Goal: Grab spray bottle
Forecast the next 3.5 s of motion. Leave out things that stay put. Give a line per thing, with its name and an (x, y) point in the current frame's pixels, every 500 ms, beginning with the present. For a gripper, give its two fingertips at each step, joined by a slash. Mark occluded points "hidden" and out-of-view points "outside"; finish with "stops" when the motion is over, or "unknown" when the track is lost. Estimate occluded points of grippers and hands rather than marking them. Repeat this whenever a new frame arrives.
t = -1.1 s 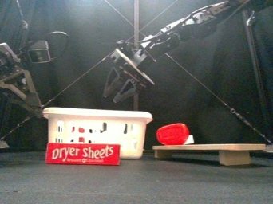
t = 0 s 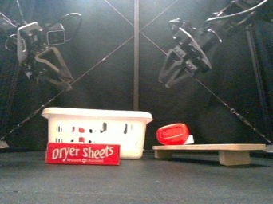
left gripper: (72, 83)/(69, 90) (74, 86)/(70, 94) (76, 89)/(70, 98) (73, 92)/(69, 99) (73, 93)/(68, 101) (72, 95)/(67, 102) (70, 97)/(66, 104) (69, 99)/(64, 106)
right gripper: (160, 82)/(168, 87) (173, 104)/(181, 108) (187, 126)/(195, 129) (183, 113)/(193, 119) (179, 111)/(191, 118) (173, 122)/(188, 127) (168, 130)/(185, 134) (164, 135)/(183, 139)

